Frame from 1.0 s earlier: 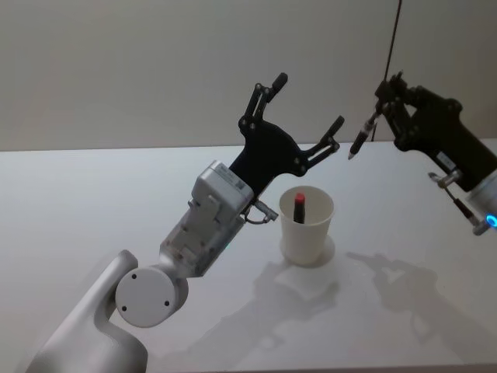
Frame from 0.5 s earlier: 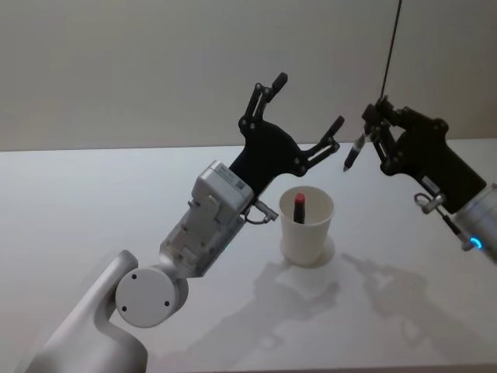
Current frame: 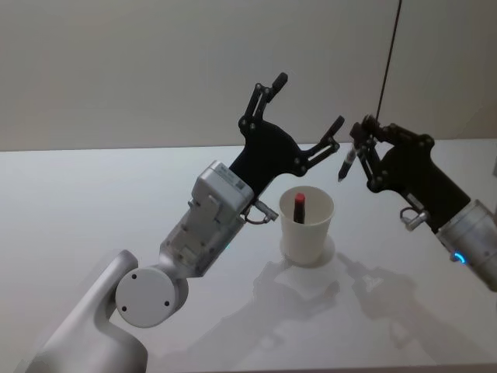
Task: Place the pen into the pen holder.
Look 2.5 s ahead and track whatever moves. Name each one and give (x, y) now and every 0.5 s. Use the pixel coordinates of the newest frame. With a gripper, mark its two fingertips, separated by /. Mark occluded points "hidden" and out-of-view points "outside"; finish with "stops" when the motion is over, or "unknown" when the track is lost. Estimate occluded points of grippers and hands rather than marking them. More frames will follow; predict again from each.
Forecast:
black and silver pen: (350, 157) (339, 184) (328, 211) (302, 209) (296, 207) (296, 207)
robot's right gripper: (355, 127)/(362, 122) (348, 137)/(354, 132) (339, 143)/(346, 138) (320, 152)/(345, 135) (312, 158)/(353, 131) (312, 158)/(353, 131)

